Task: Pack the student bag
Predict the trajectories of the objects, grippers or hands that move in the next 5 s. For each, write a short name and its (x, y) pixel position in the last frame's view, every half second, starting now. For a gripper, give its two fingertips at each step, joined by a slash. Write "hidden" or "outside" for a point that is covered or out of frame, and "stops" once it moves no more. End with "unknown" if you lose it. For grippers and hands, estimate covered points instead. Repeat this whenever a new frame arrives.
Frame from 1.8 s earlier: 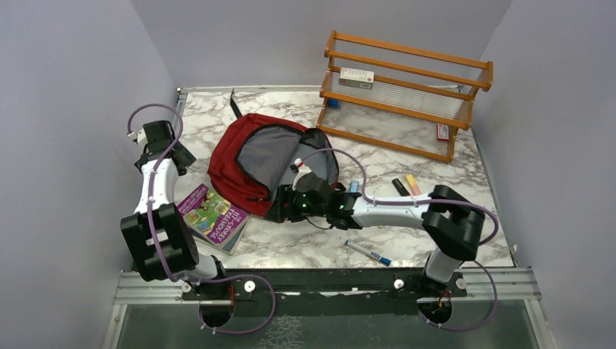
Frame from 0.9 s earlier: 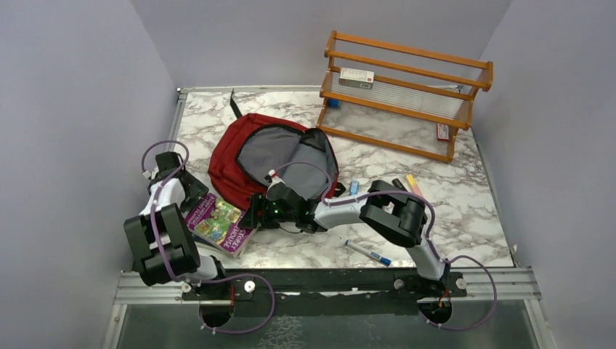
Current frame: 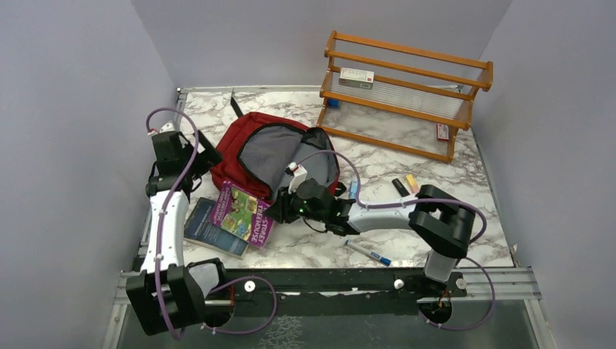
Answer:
purple illustrated book: (244, 213) (271, 208) (295, 208) (305, 214) (311, 211) (313, 206) (314, 199) (316, 196) (323, 187) (341, 166) (352, 160)
robot's left gripper: (199, 168)/(220, 153) (247, 143)/(270, 153) (290, 158)/(298, 186) (304, 187)/(307, 212) (308, 198)/(310, 212) (310, 200)/(310, 205) (309, 192)/(309, 198) (310, 192)/(310, 198) (307, 170)/(313, 193) (290, 143)/(309, 160) (281, 140)/(302, 152)
robot's right gripper: (267, 210)/(271, 208) (301, 193)/(303, 190) (316, 198)/(317, 192) (326, 204)/(326, 197) (330, 200)/(329, 193) (335, 203)/(335, 189) (334, 209)/(335, 185) (329, 201)/(330, 192) (333, 191)/(336, 185) (352, 170)/(357, 168) (360, 165)/(365, 166)

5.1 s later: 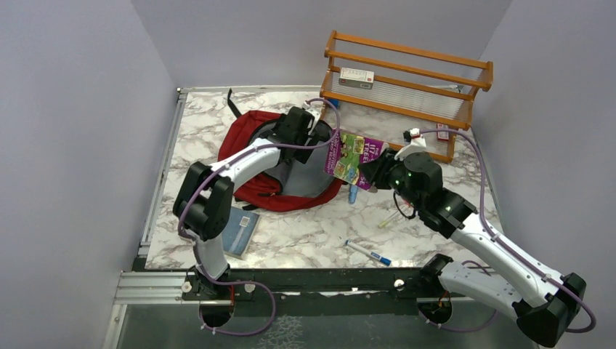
purple illustrated book: (354, 159) (356, 163) (357, 166) (349, 164) (334, 161) (318, 158) hidden (284, 146) stops
red backpack with grey lining: (280, 161) (280, 161) (280, 161) (282, 161) (288, 163) (294, 166) (297, 167) (293, 162) stops
robot's left gripper: (281, 140)/(302, 153) (277, 149)/(292, 162) (282, 154)/(283, 155) (282, 139)/(282, 139) (286, 138)/(286, 138) (288, 136)/(288, 136) (288, 136)/(288, 136) (276, 134)/(276, 134) stops
robot's right gripper: (361, 165)/(367, 165) (363, 168)/(368, 169) (366, 172)/(371, 173) (358, 168)/(362, 170) (340, 165)/(344, 168) (315, 160)/(318, 164) (288, 147)/(291, 151) (276, 139)/(280, 142) (277, 144)/(287, 152) (287, 150)/(300, 159) (307, 161)/(322, 165)

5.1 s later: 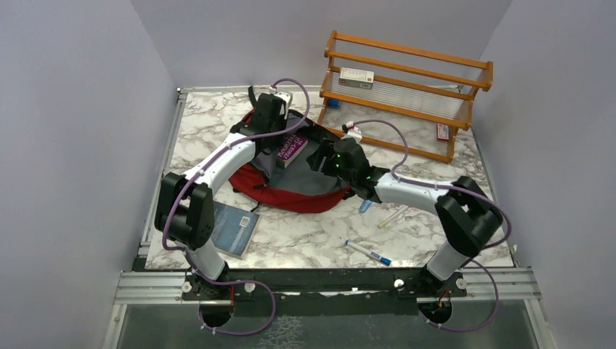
robot's left gripper: (274, 137)/(279, 138) (259, 136)/(278, 138) (221, 186)/(239, 171) (214, 230)/(227, 209) (213, 238)/(226, 218) (217, 241)/(228, 223) (217, 222)/(230, 209) (216, 211)/(230, 193) (204, 207)/(217, 186) (186, 189)/(203, 168) (184, 190)/(202, 170)
robot's right gripper: (309, 159)/(324, 162) (321, 163)/(336, 161) (299, 195)/(313, 188) (296, 203)/(309, 196) (295, 204)/(308, 197) (295, 204)/(308, 198) (295, 205)/(308, 198) (279, 206)/(290, 197) (251, 222)/(257, 213) (235, 248)/(239, 234) (230, 254)/(231, 235)

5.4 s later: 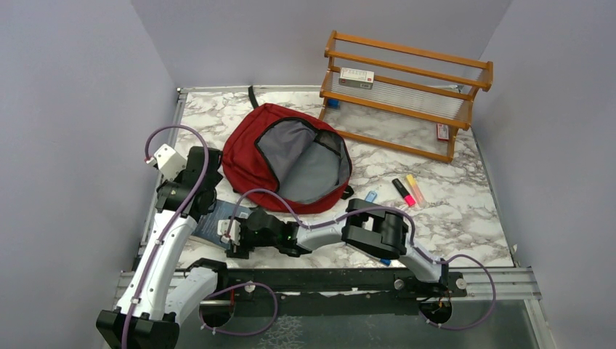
dark blue book: (216, 223) (218, 213) (216, 207) (216, 206) (218, 206) (219, 205) (219, 201) (222, 197) (224, 194) stops
red backpack with grey lining: (286, 159) (286, 159) (286, 159) (286, 159) (287, 159) (287, 159) (289, 157) (293, 155) (299, 155) stops
robot's left gripper: (188, 197)/(206, 177) (192, 208)/(210, 187) (192, 218)/(205, 195) (200, 224)/(211, 202) (204, 229)/(213, 206) (203, 223)/(211, 201) (201, 218)/(209, 196) (200, 210)/(208, 190) (202, 200)/(208, 185) (206, 209)/(217, 189) (210, 212)/(216, 203)
robot's right gripper: (227, 250)/(228, 230) (225, 232)/(230, 216) (236, 232)/(241, 213) (223, 206)/(229, 190) (220, 213)/(227, 200) (224, 200)/(232, 189) (228, 197)/(237, 185) (235, 199)/(242, 190) (240, 200)/(249, 192) stops

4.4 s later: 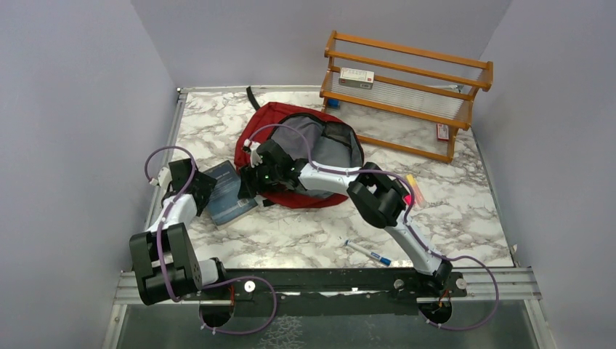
robot's left gripper: (205, 205)/(214, 186) (210, 213)/(219, 198) (210, 210)/(211, 208) stops
robot's right gripper: (241, 196)/(251, 190) (242, 196)/(253, 190) (242, 194)/(254, 189) (241, 192)/(251, 191) (240, 192)/(248, 192) (241, 191)/(248, 192) (237, 194)/(249, 192) (238, 192)/(245, 192) (237, 188)/(241, 189) (233, 188)/(237, 189) (232, 209)/(236, 209)

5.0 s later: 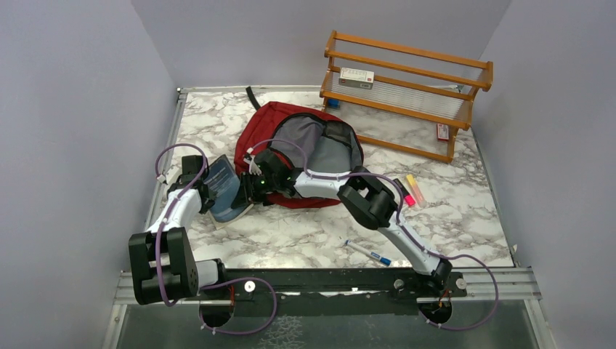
dark blue book: (224, 190) (227, 177) (261, 152) (305, 156) (317, 186) (314, 199) (317, 196) (323, 188) (327, 185) (329, 181) (340, 163)
robot's left gripper: (211, 208)/(212, 206) (207, 207)/(217, 195) (188, 141)/(207, 130) (272, 115)/(287, 129) (304, 149)/(308, 175) (305, 184)/(305, 189) (306, 183)/(306, 186) (307, 177)/(307, 180) (303, 174)/(303, 178) (302, 170)/(302, 174) (307, 136)/(312, 155)
robot's right gripper: (232, 209)/(236, 209) (236, 202)/(240, 201) (271, 169)/(274, 167) (331, 176)/(334, 172) (342, 204)/(343, 200) (342, 214)/(343, 208) (343, 206)/(345, 194) (345, 189)/(356, 166) (351, 181)/(363, 160) (341, 184)/(342, 179) (351, 169)/(354, 165)

